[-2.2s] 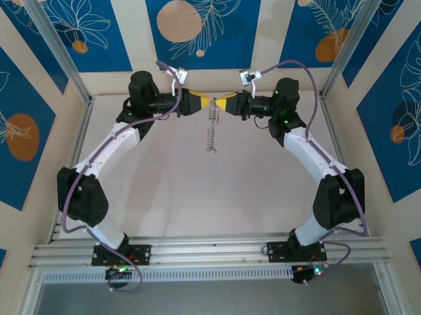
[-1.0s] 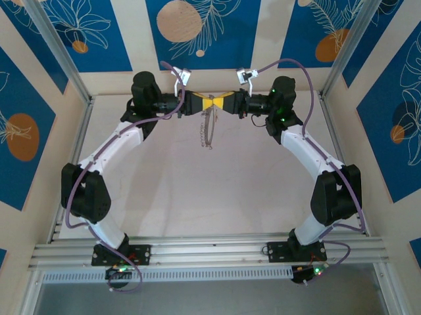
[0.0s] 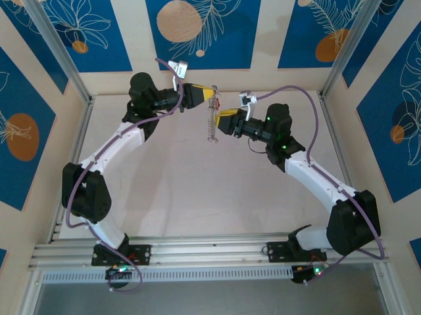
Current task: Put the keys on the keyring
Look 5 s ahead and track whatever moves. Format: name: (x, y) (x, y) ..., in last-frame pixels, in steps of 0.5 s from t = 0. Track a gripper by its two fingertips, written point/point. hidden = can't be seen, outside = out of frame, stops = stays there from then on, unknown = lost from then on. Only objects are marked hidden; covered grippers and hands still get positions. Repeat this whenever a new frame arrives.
large metal keyring plate: (213, 114) (214, 114) (211, 113) (207, 112) (204, 111) (211, 112) (217, 113) (214, 113) (212, 113) (214, 112) (216, 112)
robot's right gripper: (215, 117)/(220, 113) (213, 109)/(219, 104) (214, 104)/(220, 101) (211, 108)/(211, 108) (205, 110)/(205, 110) (224, 112)/(229, 107) (227, 90)/(230, 88) (224, 84)/(225, 84) (219, 86)/(219, 85) stops

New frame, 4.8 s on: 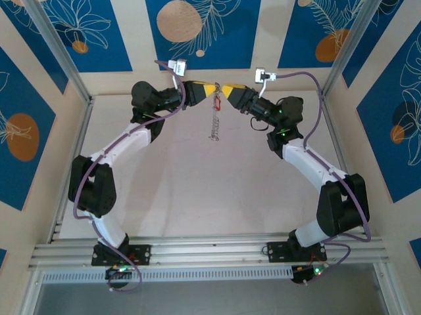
large metal keyring plate: (216, 112) (216, 113) (215, 113) (217, 113) (223, 118) (219, 122) (215, 127) (212, 126) (213, 123) (216, 121) (217, 119)
key with red tag: (218, 102) (218, 102) (219, 102) (221, 103) (226, 106) (224, 110) (221, 113) (219, 112) (218, 111) (218, 110) (219, 107)
robot's left gripper: (215, 87)/(215, 87) (215, 87)/(215, 87) (215, 87)/(215, 87) (214, 91)/(214, 92) (208, 84)/(210, 90) (209, 92)/(211, 100) (210, 95)/(211, 102) (213, 94)/(213, 100) (214, 94)/(214, 99) (214, 98)/(214, 100) (216, 98)/(216, 98)
robot's right gripper: (223, 87)/(224, 86) (219, 88)/(219, 87) (217, 88)/(217, 88) (218, 91)/(218, 91) (225, 95)/(225, 95) (224, 99)/(224, 99) (219, 102)/(219, 102) (216, 101)/(216, 101) (215, 101)/(215, 100) (215, 99)/(215, 99) (217, 98)/(218, 95)

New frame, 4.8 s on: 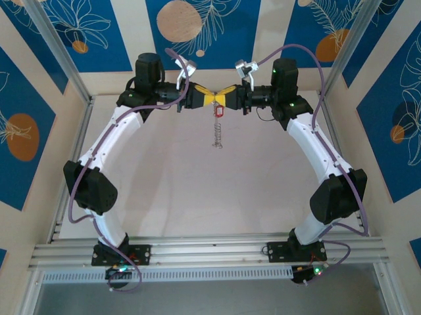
large metal keyring plate: (217, 121) (218, 115) (213, 115) (213, 112) (212, 114) (208, 116) (214, 116) (217, 119) (218, 123) (220, 124) (221, 125)
key with red tag: (219, 109) (220, 105) (220, 103) (220, 101) (220, 98) (220, 98) (221, 100) (224, 102) (228, 102) stops
robot's left gripper: (215, 99)/(215, 99) (216, 93)/(216, 93) (214, 87)/(214, 87) (215, 88)/(215, 88) (218, 88)/(218, 88) (217, 88)/(217, 88) (218, 88)/(218, 88) (219, 95)/(219, 95) (220, 101)/(220, 101) stops
robot's right gripper: (215, 98)/(215, 98) (229, 101)/(231, 97) (225, 108)/(228, 103) (217, 110)/(221, 104) (214, 100)/(216, 98) (211, 102)/(211, 101) (213, 102)/(213, 102) (219, 108)/(219, 107) (226, 106)/(226, 106) (221, 107)/(222, 107) (225, 108)/(225, 108)

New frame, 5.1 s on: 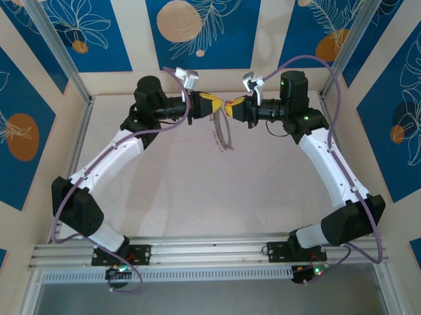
large metal keyring plate: (222, 125) (223, 125) (223, 126) (226, 126) (226, 125) (215, 125) (214, 127) (223, 125) (221, 121) (220, 120) (227, 117)
key with red tag: (230, 102) (230, 101) (229, 100) (232, 102) (231, 107) (224, 108) (223, 110) (224, 112) (225, 109) (227, 107) (228, 107)
robot's left gripper: (221, 102)/(221, 103) (222, 103)/(222, 103) (222, 105)/(222, 105) (223, 106)/(223, 106) (223, 104)/(223, 104) (223, 102)/(223, 102) (223, 102)/(223, 102) (222, 98)/(223, 98) (224, 95)/(224, 95) stops
robot's right gripper: (226, 107)/(226, 107) (226, 107)/(226, 106) (225, 105)/(226, 105) (230, 106)/(230, 106) (227, 112)/(227, 112) (217, 114)/(218, 114) (216, 115)/(216, 114) (232, 119)/(234, 115) (244, 96)/(246, 92) (235, 91)/(236, 88) (228, 94)/(228, 92)

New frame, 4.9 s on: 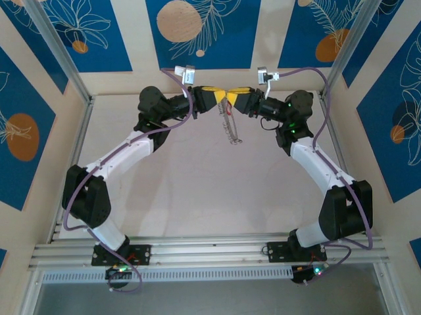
large metal keyring plate: (228, 118) (226, 115) (224, 116) (222, 117) (220, 118) (218, 119) (217, 120) (216, 120) (217, 119) (214, 118) (219, 114)
key with red tag: (228, 107) (229, 106) (227, 107) (225, 109) (222, 110) (222, 111) (221, 113) (221, 113) (222, 109) (223, 106) (224, 103)
robot's left gripper: (225, 93)/(225, 93) (224, 91)/(224, 91) (220, 89)/(221, 93) (206, 87)/(210, 94) (210, 93)/(211, 99) (212, 97)/(212, 102) (215, 99)/(216, 104) (218, 102)/(218, 104) (220, 104)/(220, 104) (219, 94)/(219, 94) (219, 93)/(219, 93)
robot's right gripper: (228, 94)/(229, 92) (228, 93)/(228, 93) (229, 89)/(229, 89) (227, 88)/(227, 88) (221, 99)/(221, 99) (220, 102)/(220, 102) (219, 102)/(219, 102) (219, 103)/(219, 102) (229, 104)/(230, 100) (231, 112)/(235, 107) (223, 111)/(228, 105)

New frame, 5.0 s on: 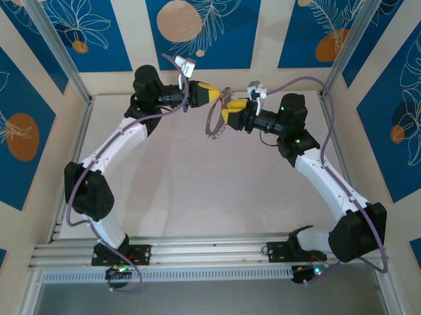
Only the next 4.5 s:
robot's right gripper: (222, 111)/(228, 105) (219, 106)/(225, 99) (217, 105)/(218, 105) (211, 109)/(212, 109) (216, 107)/(216, 107) (220, 106)/(220, 106) (221, 104)/(221, 103) (221, 109)/(221, 109) stops

